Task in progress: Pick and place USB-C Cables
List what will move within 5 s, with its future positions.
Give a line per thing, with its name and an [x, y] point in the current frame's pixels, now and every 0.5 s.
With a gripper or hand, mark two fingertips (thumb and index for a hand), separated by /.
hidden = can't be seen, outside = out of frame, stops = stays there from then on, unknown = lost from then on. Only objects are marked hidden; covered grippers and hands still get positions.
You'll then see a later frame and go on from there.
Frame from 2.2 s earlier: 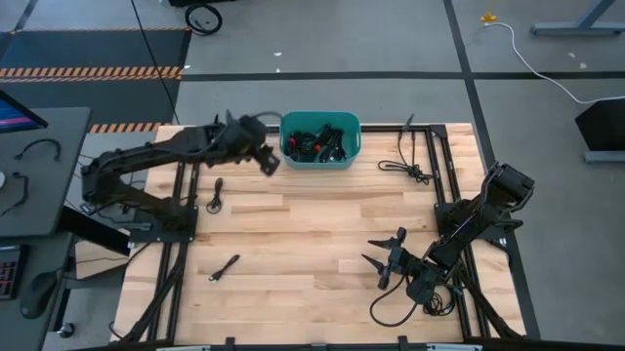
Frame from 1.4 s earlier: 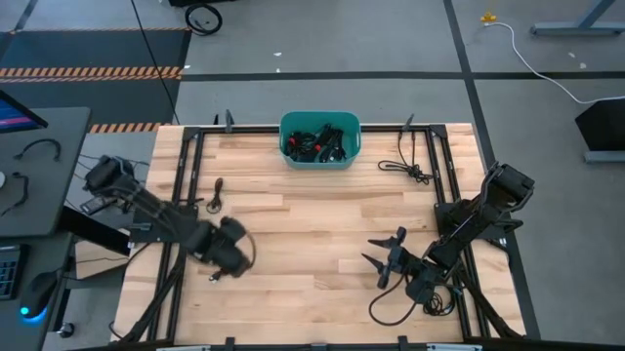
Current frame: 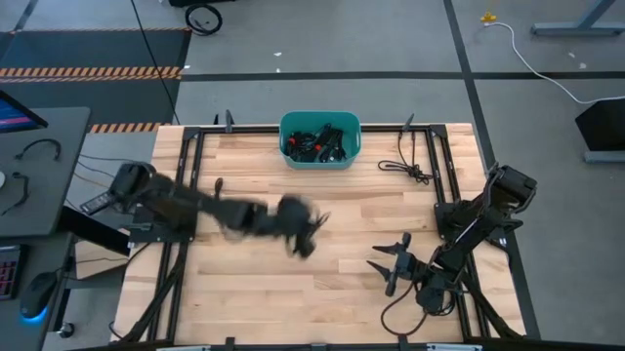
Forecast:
short bundled black USB-C cable: [314, 225] [318, 148] [316, 148] [316, 148] [316, 148] [316, 148] [316, 148] [316, 148] [316, 148] hidden hidden
looped black USB-C cable: [216, 197] [216, 197] [216, 197] [216, 197] [216, 197] [216, 197] [242, 205] [276, 215] [300, 208] [311, 178] [322, 148]
robot's left gripper: [318, 224]/[319, 225] [313, 143]/[314, 143] [307, 134]/[311, 136] [303, 137]/[311, 145] [236, 184]/[243, 190] [211, 186]/[224, 191] [209, 185]/[216, 187] [248, 203]/[249, 204] [332, 168]/[333, 169] [331, 124]/[332, 125] [318, 130]/[325, 133]

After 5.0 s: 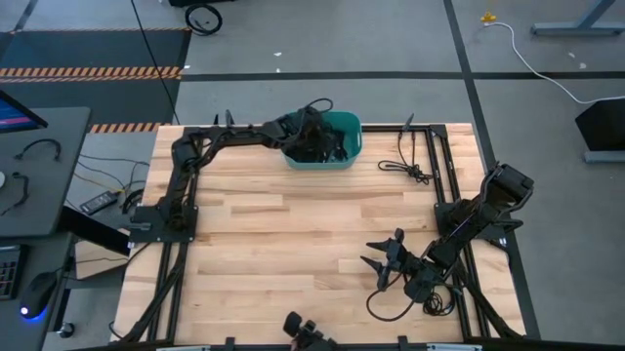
coiled black cable: [438, 300] [438, 300] [438, 300] [438, 300] [438, 300] [438, 300] [437, 298] [394, 269] [333, 215] [328, 154] [332, 145]
robot's left gripper: [318, 130]/[325, 133] [326, 121]/[333, 125] [324, 131]/[325, 131] [316, 155]/[316, 155] [310, 228]/[310, 229] [314, 243]/[314, 243] [315, 241]/[315, 241] [313, 245]/[313, 246] [284, 252]/[284, 254] [272, 262]/[272, 263] [274, 261]/[275, 262]
robot's right gripper: [360, 257]/[365, 244] [360, 256]/[365, 244] [360, 257]/[365, 244] [362, 268]/[365, 256] [386, 298]/[389, 287] [429, 311]/[435, 299] [429, 298]/[440, 289] [409, 289]/[410, 288] [325, 226]/[325, 224] [327, 141]/[328, 139] [328, 143]/[332, 139]

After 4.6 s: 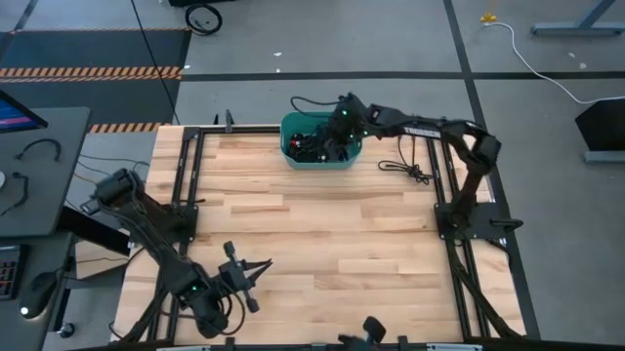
knotted black cable with loose ends: [406, 165] [406, 165] [406, 165] [406, 165] [407, 165] [407, 163] [393, 149] [334, 114] [305, 127] [303, 136] [299, 134]
robot's right gripper: [328, 140]/[329, 139] [327, 139]/[332, 135] [352, 169]/[355, 159] [397, 161]/[404, 152] [402, 172]/[412, 162] [407, 171]/[408, 170] [400, 151]/[401, 151] [326, 118]/[326, 118] [297, 129]/[298, 129] [293, 138]/[296, 138] [313, 137]/[317, 135]

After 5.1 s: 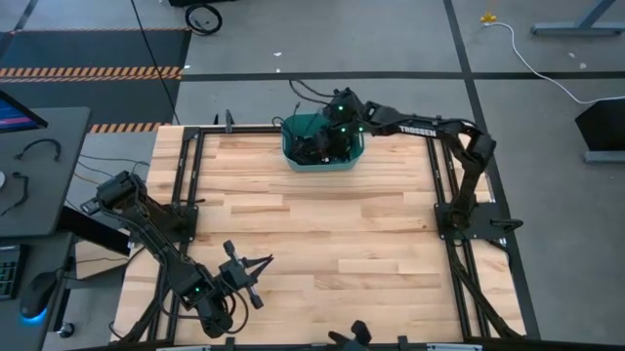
human hand: outside outside outside outside [326, 343]/[330, 332] outside [340, 349]/[341, 339] [345, 349]/[345, 339] [350, 349]/[349, 338] outside outside
robot's right gripper: [313, 137]/[317, 136] [296, 148]/[301, 144] [307, 150]/[313, 145] [301, 150]/[302, 140] [299, 147]/[298, 142] [298, 143]/[298, 142] [304, 152]/[304, 151] [307, 147]/[307, 146] [308, 147]/[309, 138] [306, 134]/[307, 134] [314, 144]/[314, 144]

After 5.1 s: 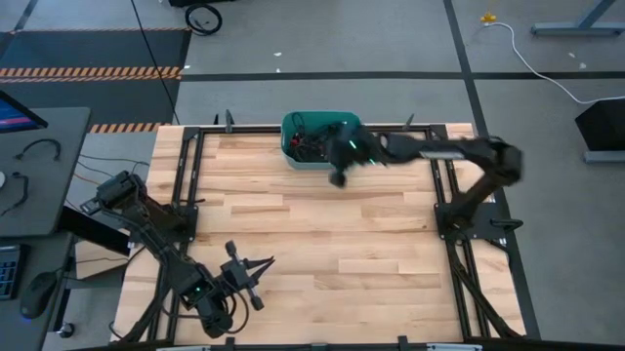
robot's left gripper: [274, 258]/[275, 260] [280, 247]/[280, 248] [323, 210]/[323, 210] [313, 180]/[313, 180] [249, 176]/[249, 176] [240, 191]/[240, 191] [243, 193]/[243, 193] [245, 196]/[245, 197] stops
robot's right gripper: [322, 157]/[322, 157] [377, 223]/[377, 223] [387, 216]/[387, 216] [390, 203]/[390, 203] [390, 204]/[390, 204] [387, 201]/[387, 201] [388, 192]/[388, 192] [389, 204]/[389, 204] stops

